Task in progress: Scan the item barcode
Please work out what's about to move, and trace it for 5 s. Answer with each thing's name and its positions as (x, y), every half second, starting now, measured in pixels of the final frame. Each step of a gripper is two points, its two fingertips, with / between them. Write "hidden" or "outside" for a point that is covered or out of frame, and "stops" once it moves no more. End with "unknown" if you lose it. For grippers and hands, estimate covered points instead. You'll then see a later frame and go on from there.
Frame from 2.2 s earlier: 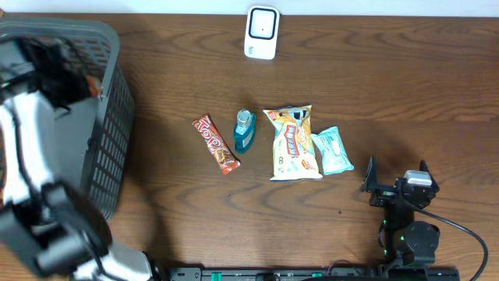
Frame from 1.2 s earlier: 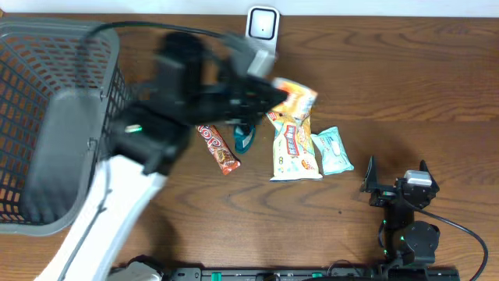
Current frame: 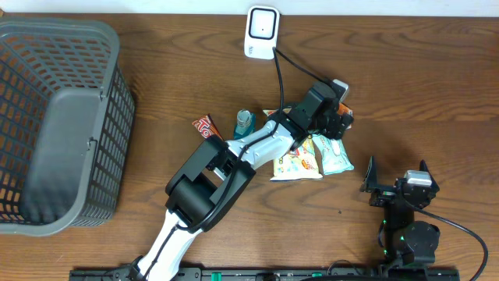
robot's left gripper: (327, 108)/(352, 120) (318, 89)/(351, 106) (278, 44)/(323, 72) outside (100, 54)/(172, 73) (91, 159)/(162, 182) (37, 178)/(110, 181) outside/(39, 193) outside/(44, 189) outside/(26, 233) (36, 184)/(83, 178)
robot's right gripper: (373, 156)/(418, 161) (373, 156)/(418, 161) (373, 156)/(418, 161) (373, 156)/(418, 161) (373, 156)/(418, 161) (373, 156)/(418, 161) (373, 156)/(418, 161) (372, 156)/(415, 161) (332, 173)/(350, 167) (311, 206)/(318, 192) (308, 216)/(315, 198)

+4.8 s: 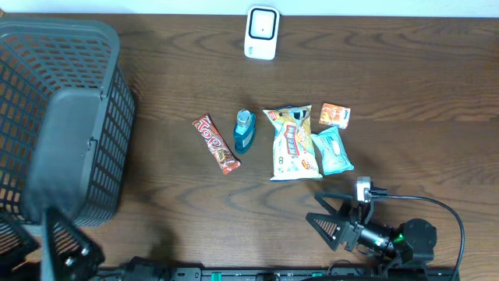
light blue wipes pack: (332, 151) (332, 151) (332, 151) (332, 151) hidden hidden (317, 148) (292, 153) (282, 153) (280, 148) (282, 126)
robot's left gripper: (3, 206)/(50, 205) (65, 171)/(110, 161) (83, 173)/(127, 161) (105, 216)/(148, 203) stops
robot's right gripper: (308, 216)/(315, 198) (315, 208)/(331, 205) (355, 169)/(390, 187) (325, 162)/(354, 172) (319, 152)/(354, 148) (336, 161)/(340, 160) (320, 161)/(320, 161) (296, 165)/(296, 165) (283, 162)/(283, 162) (283, 160)/(283, 160) (285, 140)/(285, 140)

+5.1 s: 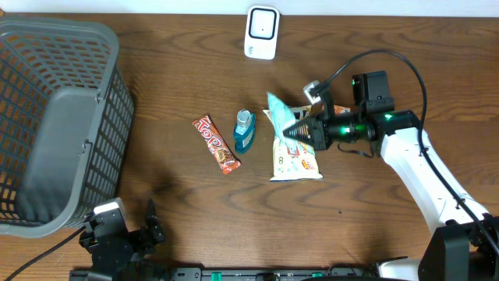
light blue wipes pack: (282, 121) (288, 72) (257, 17) (252, 12) (293, 28) (385, 56) (463, 86) (484, 127) hidden hidden hidden
robot's right gripper: (286, 130)/(286, 130) (289, 83)/(289, 83) (262, 37)/(262, 37) (260, 30)/(260, 30) (289, 37)/(289, 37) (398, 47)/(398, 47) (474, 104)/(474, 104) (487, 124)/outside (433, 59)/(463, 82) (344, 96)/(364, 111) (341, 112)/(357, 124)

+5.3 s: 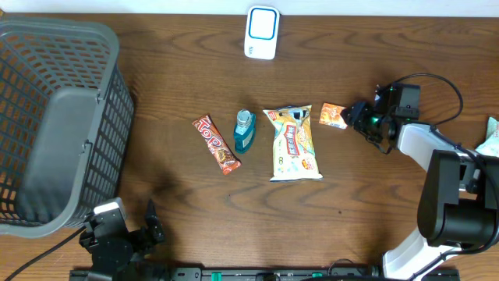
small orange packet: (335, 116) (333, 116) (330, 119) (323, 138) (329, 160) (324, 163) (296, 112) (275, 74) (262, 43) (255, 20) (256, 25)
robot's right gripper: (342, 112)/(354, 121) (340, 108)/(353, 115) (337, 111)/(337, 111) (330, 133)/(330, 133) (333, 162)/(333, 162) (329, 168)/(329, 168) (300, 94)/(300, 94) (280, 60)/(280, 60) (265, 28)/(265, 28) (260, 13)/(260, 13) (262, 16)/(262, 16)

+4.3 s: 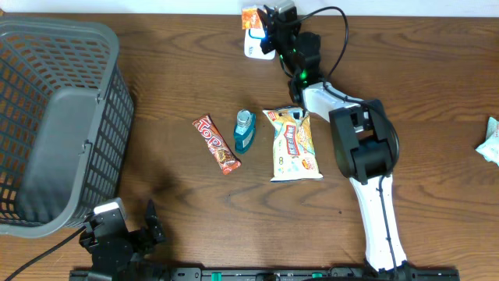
small orange packet: (254, 18) (255, 23) (295, 16) (399, 54) (476, 117) (471, 122) stops
robot's right gripper: (261, 9)/(261, 9) (260, 13)/(260, 13) (286, 9)/(286, 9) (447, 55)/(447, 55) (492, 103)/outside (464, 55)/(497, 81) (327, 72)/(358, 92) (277, 107)/(304, 81) (278, 127)/(273, 84) (266, 131)/(253, 94) (250, 142)/(232, 110)

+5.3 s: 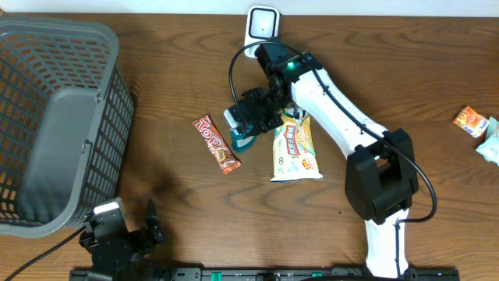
teal mouthwash bottle: (243, 132) (237, 114) (242, 102) (241, 103) (240, 101) (242, 101) (252, 113) (261, 126) (267, 113) (267, 82) hidden
robot's right gripper: (242, 136)/(235, 123) (235, 117)/(233, 108) (233, 104)/(244, 88) (228, 97)/(242, 80) (225, 88)/(231, 80) (232, 94)/(238, 87) (252, 101)/(258, 93) (256, 111)/(260, 106) (260, 103)/(264, 98) (252, 76)/(257, 67) (256, 36)/(264, 28)

